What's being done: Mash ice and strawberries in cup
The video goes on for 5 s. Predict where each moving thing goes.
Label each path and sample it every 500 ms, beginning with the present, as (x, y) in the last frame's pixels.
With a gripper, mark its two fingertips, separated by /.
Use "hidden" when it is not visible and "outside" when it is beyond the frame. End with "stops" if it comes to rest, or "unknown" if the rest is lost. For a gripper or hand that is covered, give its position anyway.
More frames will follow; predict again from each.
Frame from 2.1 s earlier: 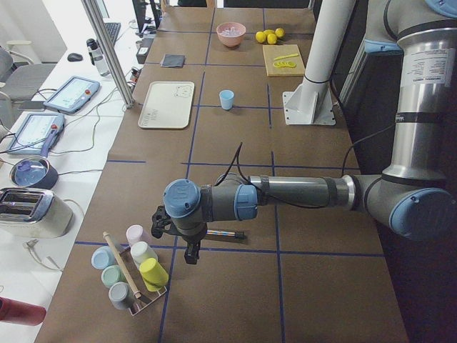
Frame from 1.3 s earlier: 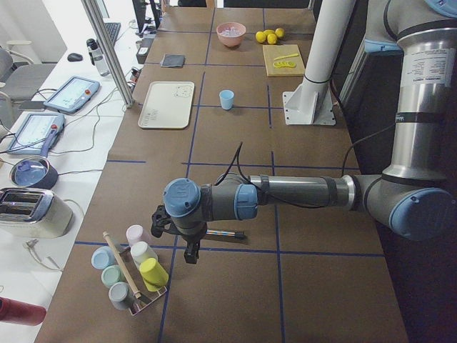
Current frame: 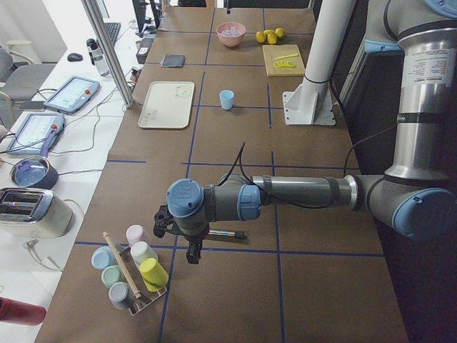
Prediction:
ice cube: (236, 31) (236, 31) (236, 31) (236, 31) (236, 31) (236, 31) (236, 31) (236, 31) (236, 30) (235, 21) (233, 14)
robot's right gripper: (229, 15)/(226, 9) (231, 21)/(227, 16) (233, 24)/(229, 20) (234, 28)/(231, 24) (235, 29)/(232, 25) (236, 30)/(233, 27) (237, 31)/(234, 28) (237, 32)/(234, 29) (236, 32)/(234, 30) (234, 26)/(233, 24) (234, 12)/(233, 10)

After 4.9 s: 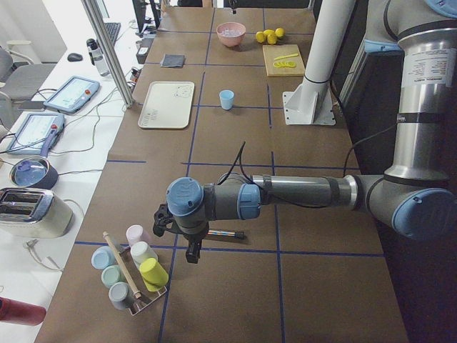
ice cube: (234, 14) (223, 15) (224, 40) (228, 65) (230, 79) (229, 86) (228, 92) hidden hidden hidden hidden
robot's right gripper: (235, 12)/(234, 11) (224, 14)/(223, 13) (222, 39)/(222, 37) (229, 67)/(230, 64) (229, 87)/(230, 85) (229, 92)/(229, 89) (229, 93)/(229, 90) (229, 93)/(229, 89) (228, 94)/(230, 85) (228, 94)/(230, 84) (225, 88)/(227, 78)

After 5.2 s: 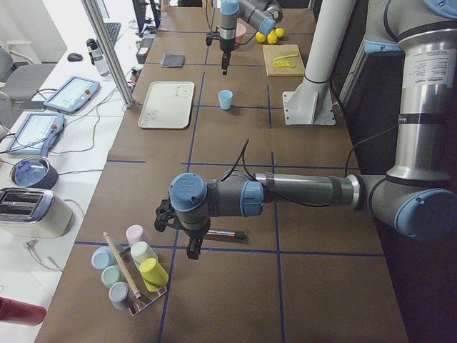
robot's left gripper: (198, 253)/(204, 226) (197, 250)/(203, 223) (196, 247)/(203, 221) (198, 246)/(205, 220) stops
robot's right gripper: (225, 77)/(227, 68) (229, 45)/(231, 37) (236, 32)/(236, 25) (237, 25)/(236, 18) (235, 27)/(234, 20) (235, 32)/(234, 26) (236, 34)/(235, 29) (237, 35)/(236, 30) stops

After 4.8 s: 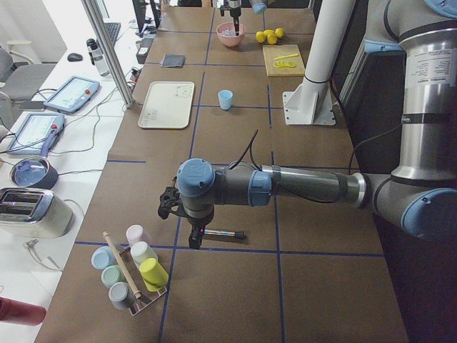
robot's right gripper: (238, 37)/(237, 32) (239, 38)/(238, 33) (238, 37)/(238, 34) (237, 32)/(237, 30) (231, 24)/(231, 22) (223, 36)/(223, 34) (225, 66)/(226, 64) (226, 90)/(227, 87) (228, 92)/(228, 90) stops

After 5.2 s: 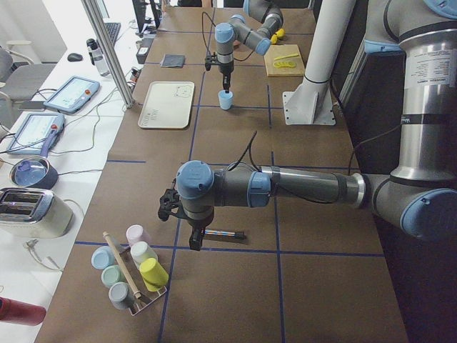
robot's right gripper: (227, 94)/(228, 88) (227, 94)/(228, 86) (223, 89)/(225, 79) (220, 60)/(221, 52) (221, 35)/(222, 27) (227, 25)/(226, 17) (230, 25)/(229, 18) (230, 29)/(228, 23) (229, 33)/(227, 26) (228, 35)/(227, 29) (229, 35)/(228, 30)

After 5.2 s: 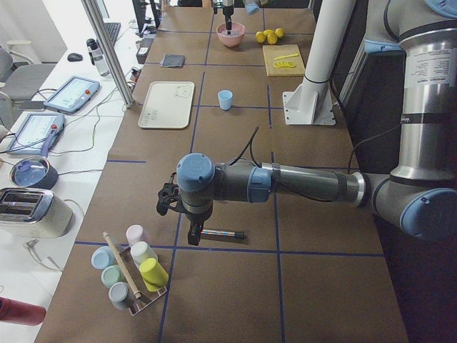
robot's right gripper: (229, 35)/(228, 30) (230, 35)/(228, 30) (230, 35)/(229, 31) (230, 34)/(230, 33) (231, 30)/(230, 28) (226, 29)/(225, 27) (226, 53)/(226, 51) (229, 78)/(229, 75) (230, 87)/(230, 85) (228, 91)/(229, 88) (228, 91)/(229, 89)

